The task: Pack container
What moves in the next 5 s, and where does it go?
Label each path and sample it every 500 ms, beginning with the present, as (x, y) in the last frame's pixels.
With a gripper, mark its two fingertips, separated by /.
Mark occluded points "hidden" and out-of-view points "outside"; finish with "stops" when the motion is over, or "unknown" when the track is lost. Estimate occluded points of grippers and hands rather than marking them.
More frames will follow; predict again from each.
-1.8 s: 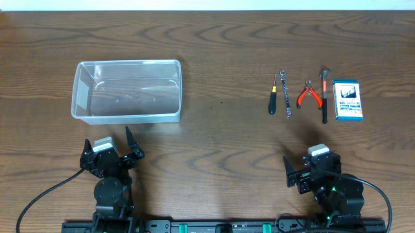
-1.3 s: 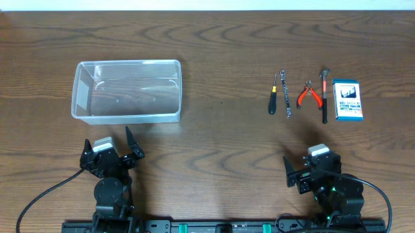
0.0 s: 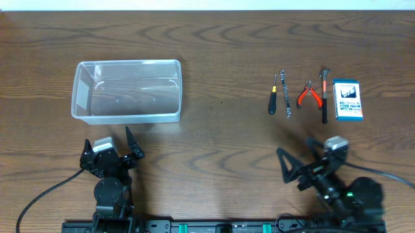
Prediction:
clear plastic container: (127, 91) (127, 91) (127, 91) (127, 91) (141, 93) (177, 93) (197, 94) (204, 96) stops
robot's right gripper: (279, 150)/(305, 140) (261, 87)/(294, 79) (180, 74)/(211, 67) (175, 85)/(198, 83) (192, 94)/(205, 93) (223, 99)/(242, 98) (250, 99)/(268, 98) (247, 93)/(269, 93) (347, 42)/(387, 53) (346, 83)/(376, 90) (336, 97)/(365, 101)

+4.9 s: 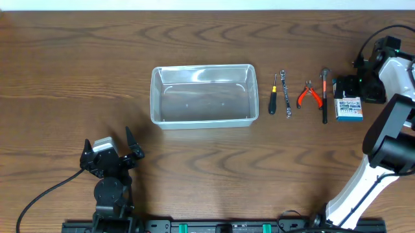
blue and white box: (348, 100) (348, 100) (347, 104) (333, 52) (243, 77) (233, 90) (231, 96) stops
robot's right gripper: (337, 96)/(365, 100) (332, 102)/(359, 106) (335, 105)/(356, 110) (318, 54)/(341, 57) (213, 75)/(237, 73) (223, 88)/(245, 89) (221, 87)/(249, 87) (312, 53)/(349, 60) (323, 85)/(347, 92) (317, 89)/(332, 93) (323, 94)/(328, 95)

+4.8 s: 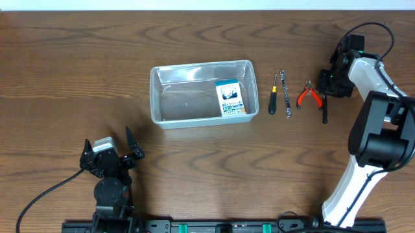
small hammer: (324, 95) (338, 83) (248, 45) (196, 82) (190, 86) stops
red-handled pliers: (309, 96) (309, 96) (309, 96) (309, 96) (309, 96) (309, 96) (309, 96) (308, 96) (307, 96) (271, 57) (209, 69)
robot's right gripper: (321, 91)/(328, 93) (337, 82)/(338, 82) (244, 44)/(245, 44) (193, 80)/(193, 80) (185, 83)/(185, 75) (224, 61)/(238, 44) (315, 78)/(333, 79) (309, 97)/(318, 96) (313, 97)/(314, 97) (307, 59)/(308, 59) (192, 64)/(192, 63)

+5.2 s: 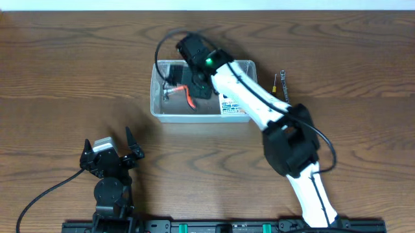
red-handled pliers: (184, 94) (186, 102) (187, 106) stops
silver wrench: (285, 94) (285, 94) (285, 94) (285, 94) (285, 94) (285, 94) (285, 94) (260, 84) (193, 50) (188, 95) (190, 94)
robot's right gripper: (195, 86)/(195, 85) (186, 100)/(186, 100) (197, 101)/(202, 71) (305, 40)/(339, 40) (286, 82)/(308, 82) (281, 97)/(293, 96) (285, 102)/(289, 101) (291, 85)/(291, 85) (205, 62)/(205, 62) (197, 98)/(197, 98) (194, 90)/(193, 85)

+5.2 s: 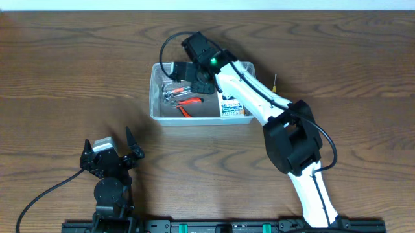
black and yellow screwdriver: (273, 95) (273, 95) (273, 95) (273, 95) (251, 96) (214, 98) (186, 102) (191, 108) stops
robot's right gripper: (197, 88)/(198, 73) (250, 40)/(272, 27) (280, 84)/(294, 88) (267, 104)/(278, 106) (271, 102)/(276, 103) (223, 52)/(228, 48) (199, 104)/(199, 99) (203, 114)/(202, 85) (193, 72)/(216, 38) (198, 74)/(229, 52) (330, 84)/(385, 66)

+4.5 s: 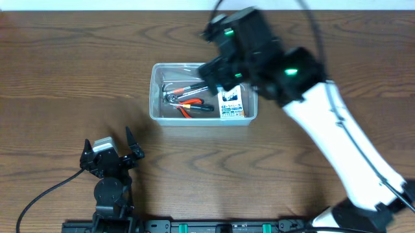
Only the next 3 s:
robot's right gripper: (198, 74)/(229, 52) (330, 84)/(385, 66) (304, 150)/(340, 145) (295, 152)/(328, 149) stops

